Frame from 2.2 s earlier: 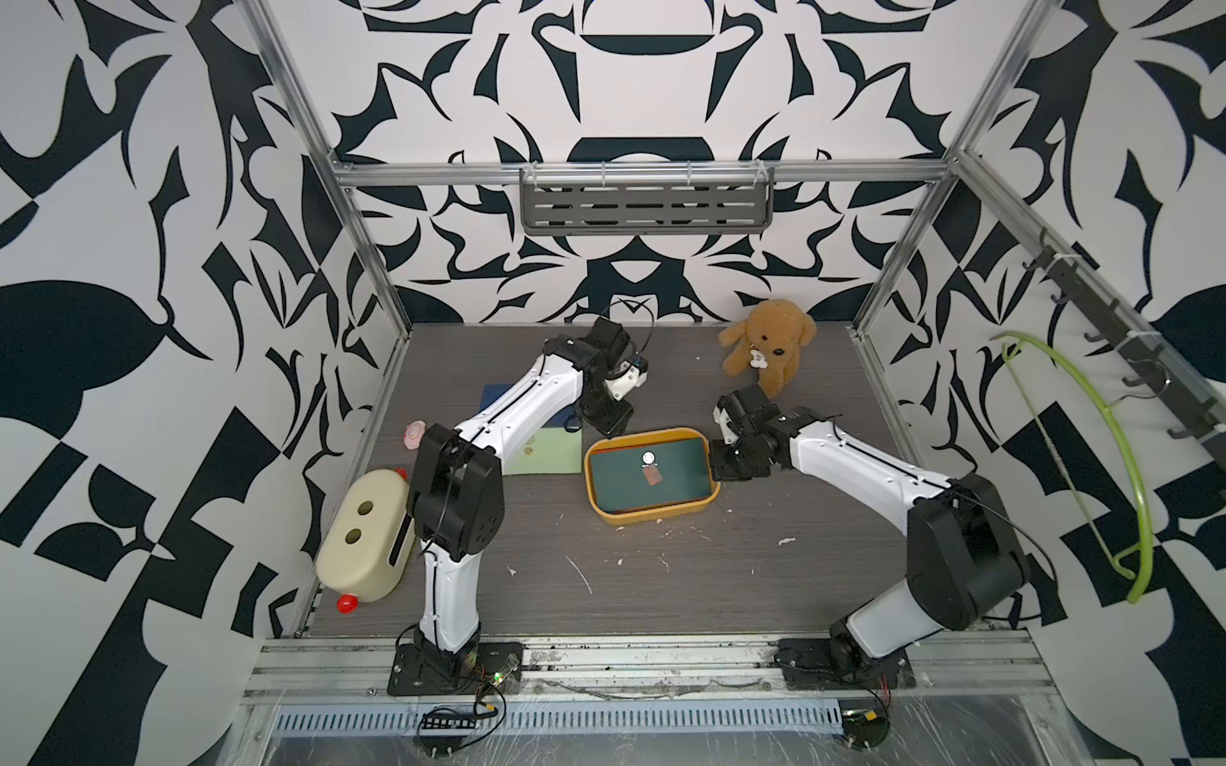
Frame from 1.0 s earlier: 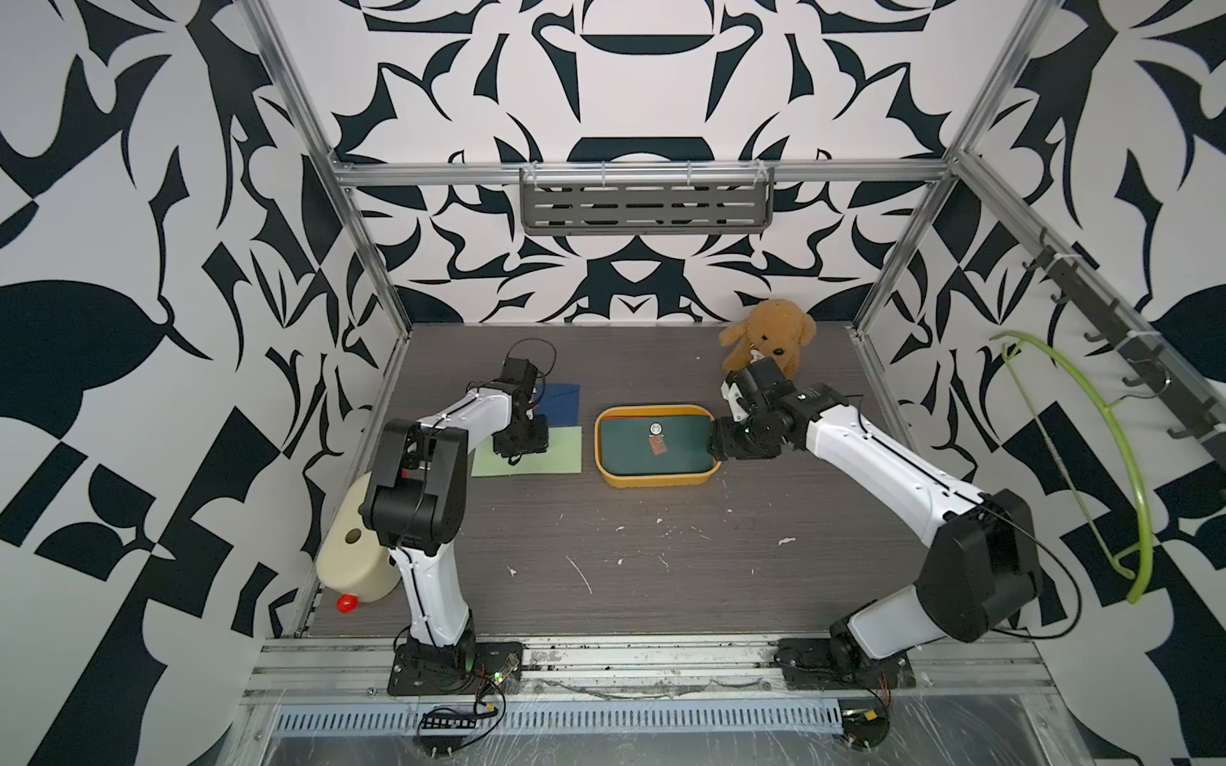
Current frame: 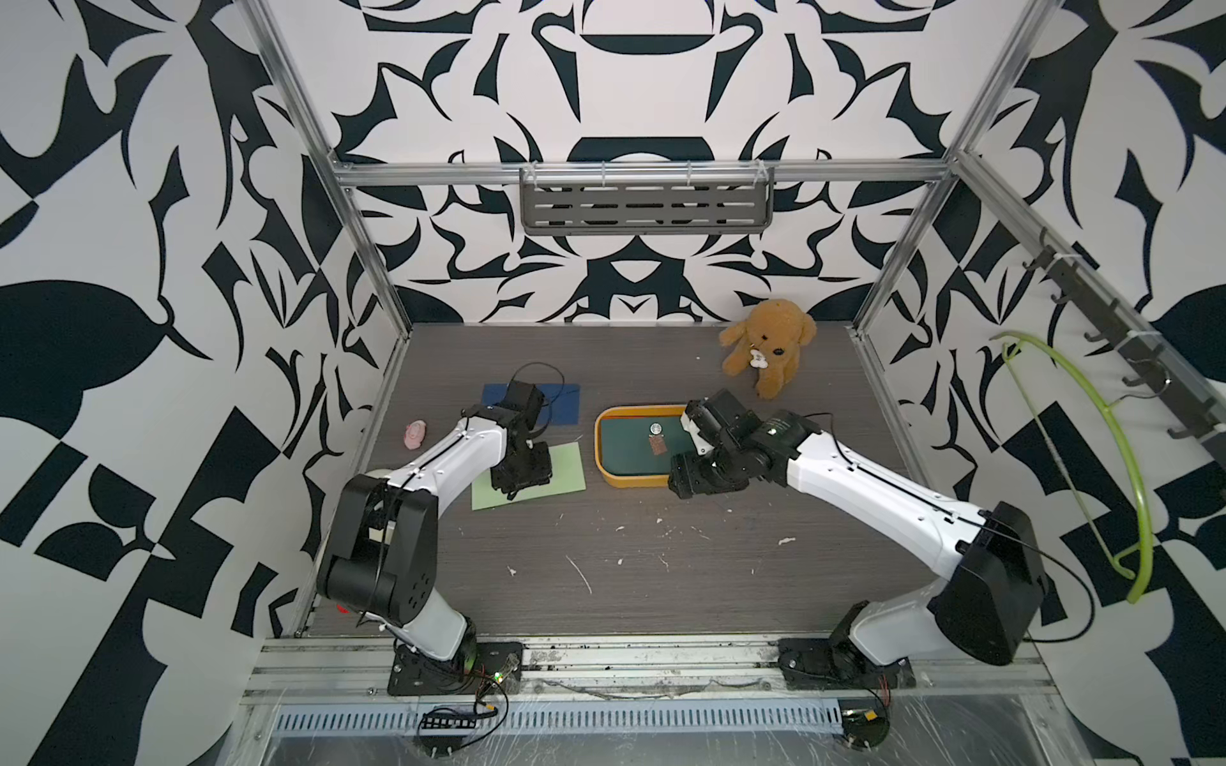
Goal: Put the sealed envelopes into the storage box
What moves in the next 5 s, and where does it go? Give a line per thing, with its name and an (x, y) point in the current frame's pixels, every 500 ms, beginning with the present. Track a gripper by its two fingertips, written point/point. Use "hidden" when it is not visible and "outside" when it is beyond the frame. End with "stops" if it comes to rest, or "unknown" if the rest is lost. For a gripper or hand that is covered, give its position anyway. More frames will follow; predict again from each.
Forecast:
light green envelope: (527, 475) (527, 475) (527, 475) (542, 504) (544, 509) stops
robot's left gripper: (522, 485)/(542, 480) (523, 456)/(543, 452) (524, 472)/(543, 466) (552, 523)/(572, 517) (542, 486)/(563, 477) (527, 488)/(546, 481) (517, 523)/(536, 512) stops
robot's right gripper: (670, 480)/(702, 477) (651, 492)/(690, 489) (616, 510)/(654, 507) (626, 518)/(665, 520) (616, 512)/(651, 518) (590, 533)/(621, 542) (585, 531)/(613, 542) (592, 509)/(619, 519) (582, 498)/(606, 507) stops

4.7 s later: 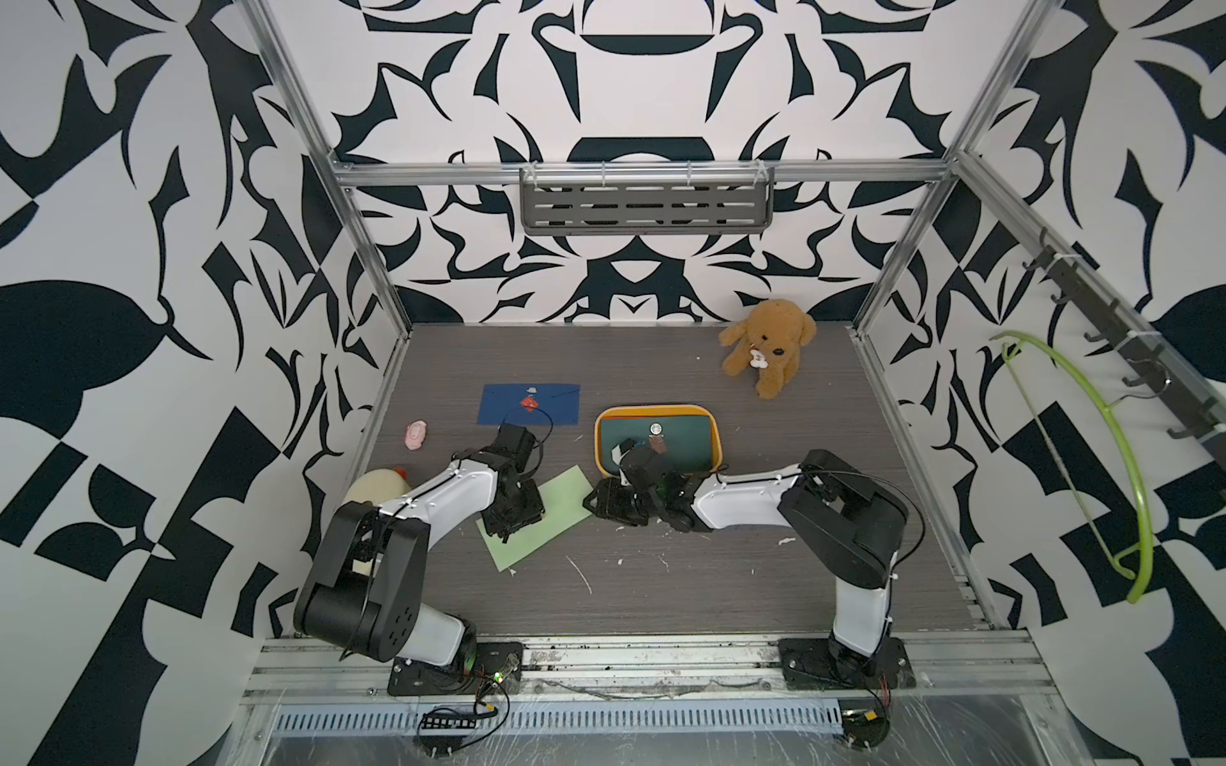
light green envelope: (540, 517) (540, 517) (546, 502) (558, 488) (543, 504) (561, 501) (597, 489) (612, 483) (610, 481) (605, 477) (605, 469)
robot's left gripper: (518, 529)/(535, 521) (518, 529)/(534, 522) (530, 496)/(554, 487) (523, 462)/(547, 453) (507, 500)/(531, 485) (520, 463)/(545, 460) (560, 457)/(575, 462) (580, 457)/(590, 468) (600, 471)/(606, 482) (601, 477)/(601, 477) (599, 466)/(600, 467)
robot's right gripper: (583, 501)/(599, 506) (590, 507)/(594, 508) (599, 505)/(600, 505) (608, 500)/(609, 499) (597, 496)/(598, 496) (587, 486)/(588, 486) (637, 475)/(638, 474) (649, 471)/(649, 470) (649, 461)/(650, 460) (657, 446)/(662, 442) (704, 424)/(725, 423)

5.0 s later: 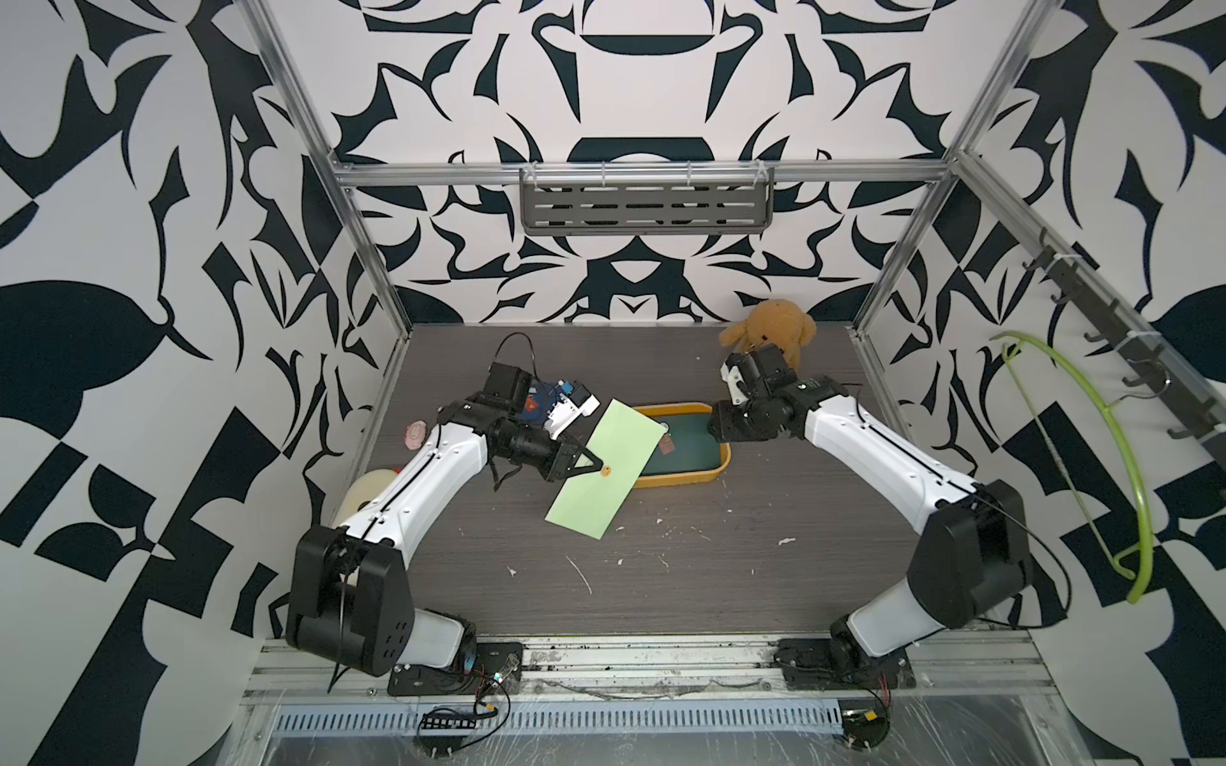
yellow storage box: (665, 444) (663, 447) (660, 451) (646, 466) (632, 480) (624, 488) (624, 486) (643, 455) (661, 445) (669, 434) (670, 433)
light green envelope: (605, 469) (605, 467) (606, 466) (610, 471) (614, 476) (618, 481) (622, 484) (643, 454) (661, 443) (669, 434) (670, 433)
dark green envelope: (665, 444) (663, 447) (660, 451) (646, 467) (632, 482) (625, 490) hidden hidden hidden hidden hidden
robot's left gripper: (598, 465)/(599, 466) (596, 466)/(596, 467) (604, 461)/(605, 462) (620, 447)/(621, 448) (615, 463)/(615, 464) (612, 466)/(619, 473) (609, 444)/(620, 455) (534, 396)/(554, 396) (519, 403)/(539, 399) (509, 398)/(529, 393) (502, 420)/(521, 413)
robot's right gripper: (708, 425)/(729, 424) (719, 445)/(733, 445) (719, 448)/(722, 448) (694, 461)/(697, 460) (687, 464)/(690, 463) (684, 464)/(687, 463) (682, 464)/(685, 464) (705, 450)/(708, 450) (724, 445)/(727, 445) (731, 438)/(734, 438) (718, 429)/(735, 432)

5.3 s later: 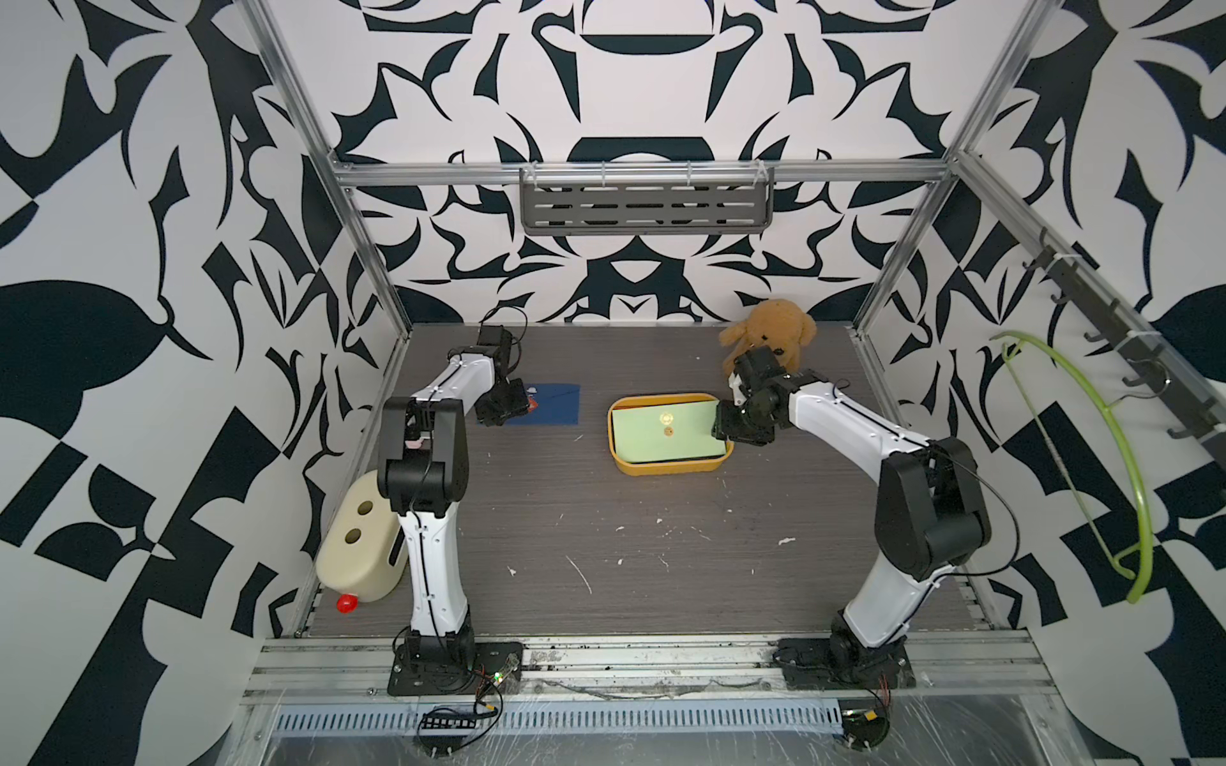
blue envelope with red seal: (529, 404) (529, 404) (529, 404) (529, 404) (529, 404) (530, 407) (532, 414) (539, 462) (560, 504) stops
robot's left gripper: (499, 420)/(518, 413) (499, 420)/(517, 414) (496, 409)/(513, 402) (498, 416)/(514, 409) (500, 407)/(516, 401) (503, 413)/(520, 408) (506, 424)/(523, 420) (509, 476)/(527, 474) (535, 522)/(555, 519) (503, 505)/(523, 495) (502, 526)/(523, 516)
robot's right gripper: (713, 429)/(734, 432) (706, 418)/(736, 425) (706, 416)/(736, 423) (701, 420)/(731, 427) (696, 422)/(725, 429) (694, 425)/(723, 431) (693, 415)/(723, 421) (689, 424)/(719, 428) (634, 475)/(666, 475) (602, 499)/(618, 499) (589, 516)/(594, 516)

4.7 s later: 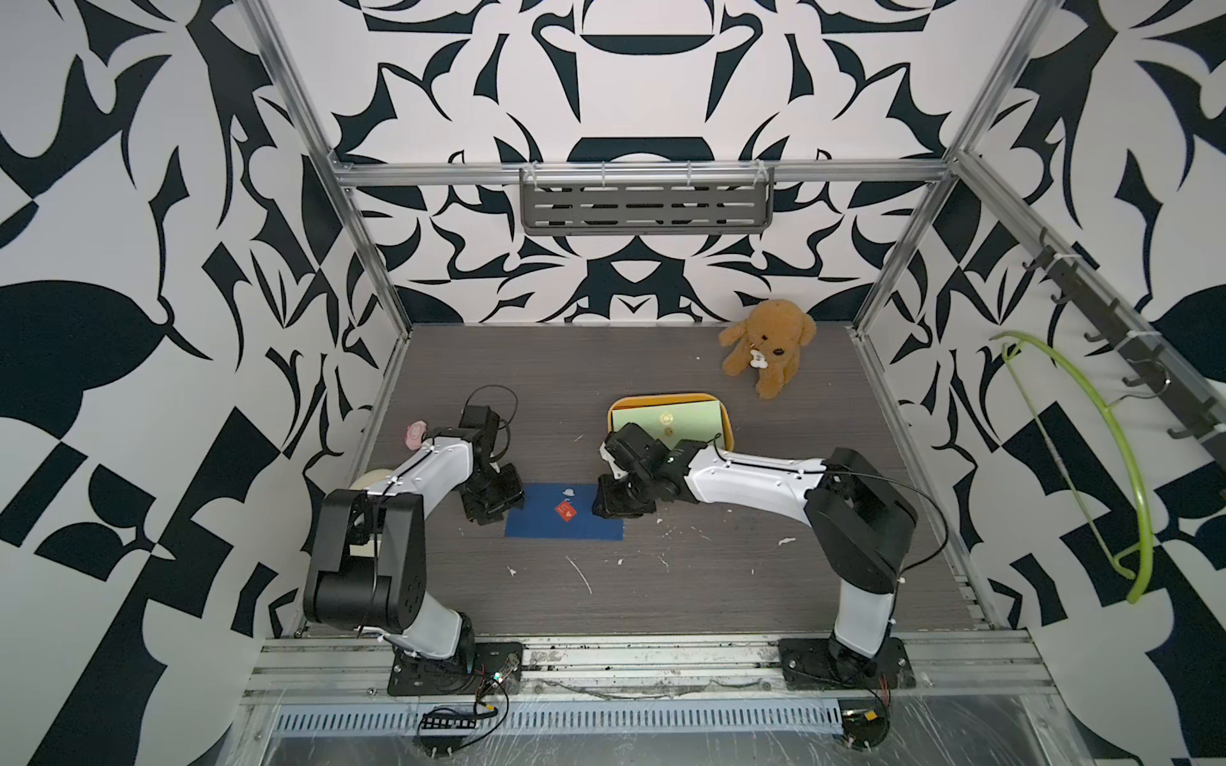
blue envelope with red seal: (565, 511) (565, 511) (566, 511) (574, 511) (580, 513) (580, 513) (585, 514) (592, 514) (596, 517) (598, 523) (598, 529)
robot's left gripper: (502, 517)/(522, 507) (501, 526)/(521, 516) (506, 525)/(526, 516) (513, 516)/(532, 507) (510, 492)/(530, 485) (515, 503)/(534, 496) (527, 512)/(546, 507) (536, 518)/(555, 513) (546, 525)/(565, 519) (555, 512)/(574, 507) (584, 488)/(598, 491)
robot's right gripper: (592, 506)/(603, 506) (592, 520)/(594, 520) (600, 525)/(601, 525) (604, 525)/(605, 525) (618, 516)/(625, 514) (627, 501)/(659, 503) (609, 508)/(651, 514) (597, 509)/(641, 515) (591, 517)/(636, 519) (598, 525)/(634, 521) (603, 530)/(636, 520)

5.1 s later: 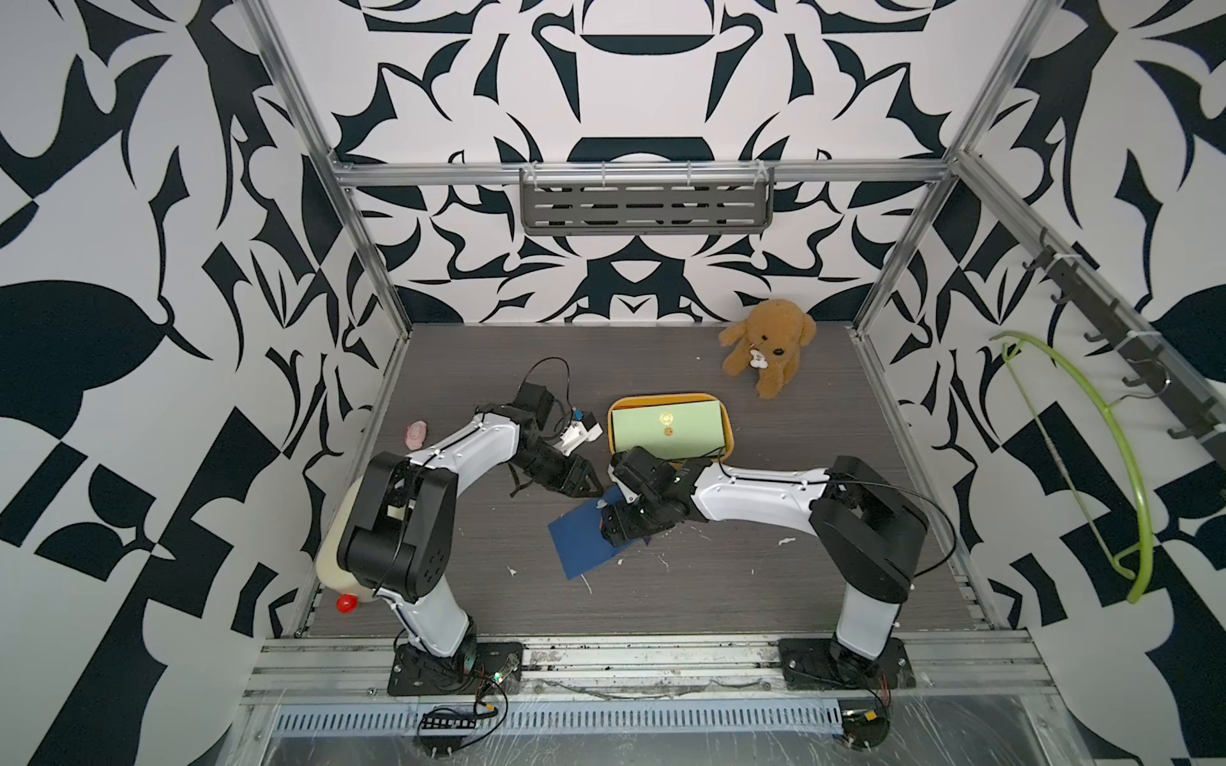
yellow storage box: (670, 433) (670, 433) (670, 433) (670, 433) (670, 433) (670, 433) (668, 435) (667, 436) (658, 447) (647, 460) (636, 472)
blue envelope with red seal: (598, 529) (601, 529) (605, 530) (613, 534) (626, 534) (632, 520) (627, 486) (622, 451) (624, 452) (629, 462) (633, 471)
robot's left gripper: (588, 490)/(601, 494) (591, 498)/(603, 503) (597, 504)/(609, 509) (605, 513)/(612, 517) (617, 511)/(617, 511) (623, 518)/(624, 519) (619, 486)/(619, 487) (611, 444)/(612, 445) (623, 409)/(624, 410) (630, 434)/(630, 435) (627, 453)/(627, 454)
robot's right gripper: (604, 530)/(636, 519) (610, 531)/(641, 519) (612, 533)/(640, 520) (616, 532)/(643, 520) (632, 524)/(667, 509) (704, 445)/(743, 444) (725, 436)/(739, 438) (726, 437)/(730, 438) (701, 456)/(703, 456) stops

